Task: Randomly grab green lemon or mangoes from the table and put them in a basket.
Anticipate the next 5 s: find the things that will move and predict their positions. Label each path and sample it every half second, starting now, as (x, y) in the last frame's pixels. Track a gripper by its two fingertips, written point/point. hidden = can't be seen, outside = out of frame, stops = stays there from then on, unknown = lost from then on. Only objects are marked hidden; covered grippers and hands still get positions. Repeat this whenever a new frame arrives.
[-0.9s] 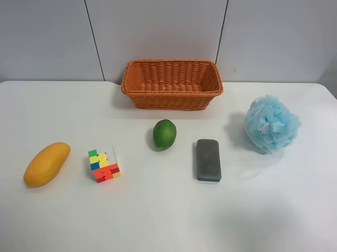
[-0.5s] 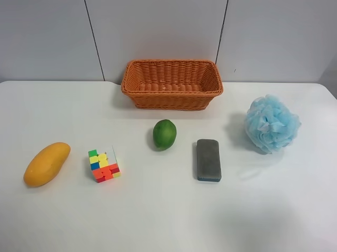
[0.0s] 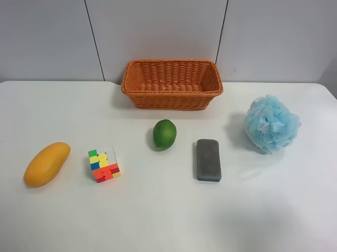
green lemon: (164, 134) (164, 134) (164, 134) (164, 134) (164, 134) (164, 134) (164, 134) (164, 134) (163, 135) (162, 135) (160, 120)
black robot gripper: outside outside outside (27, 100)/(81, 101) (79, 106)/(128, 109) (117, 116)/(161, 117) (131, 127)/(172, 127) (144, 138)/(182, 136) (147, 138)/(179, 138) (150, 139)/(176, 139) (148, 125)/(176, 124)

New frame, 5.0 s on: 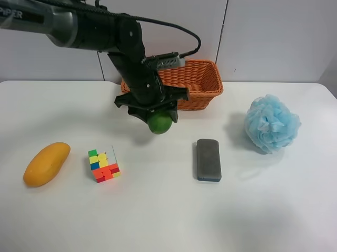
green lemon: (160, 119) (166, 54) (167, 51) (167, 71) (167, 82) (174, 86) (171, 85) (165, 83) stops
black robot gripper: (148, 123)/(176, 122) (153, 59)/(184, 56) (156, 54)/(182, 51) (157, 74)/(179, 73) (154, 83)/(181, 83) (149, 79)/(183, 81) (127, 56)/(166, 59) (82, 43)/(129, 51) (43, 52)/(95, 63) outside outside

